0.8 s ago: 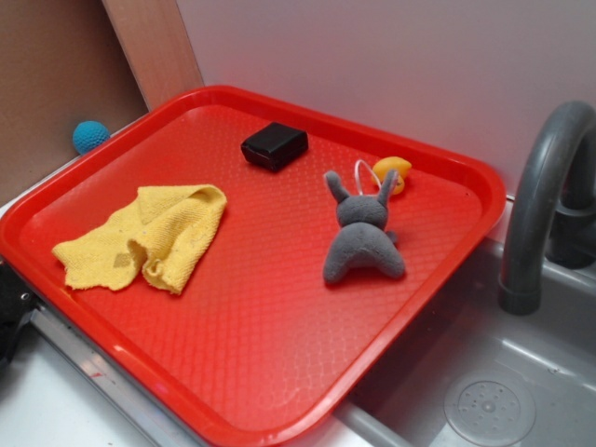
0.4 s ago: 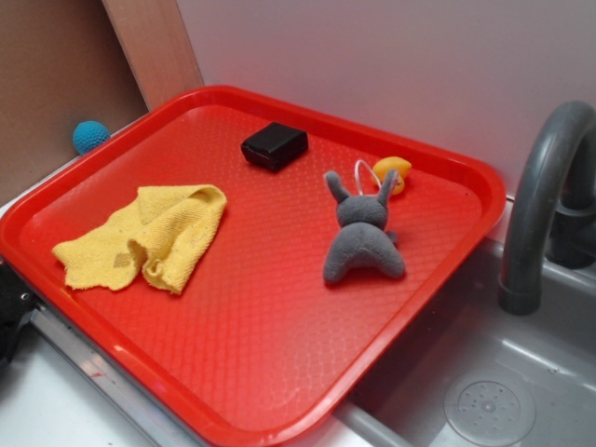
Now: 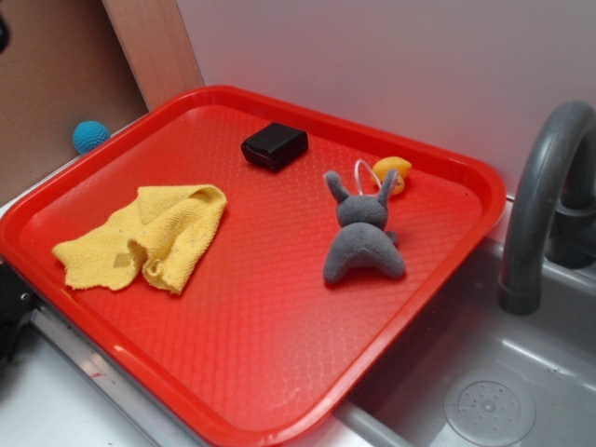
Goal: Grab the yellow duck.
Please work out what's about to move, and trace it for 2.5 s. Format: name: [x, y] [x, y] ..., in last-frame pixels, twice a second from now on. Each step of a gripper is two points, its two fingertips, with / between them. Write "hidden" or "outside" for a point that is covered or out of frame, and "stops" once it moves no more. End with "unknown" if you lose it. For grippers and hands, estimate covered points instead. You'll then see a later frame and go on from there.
yellow rubber duck: [391, 175] [391, 175] [391, 175] [389, 175] [376, 176] [363, 176]
robot's right gripper: outside [98, 46]/[138, 58] [236, 93]/[288, 103] [325, 139]/[375, 158] [365, 165]/[413, 184] [365, 166]/[398, 180]

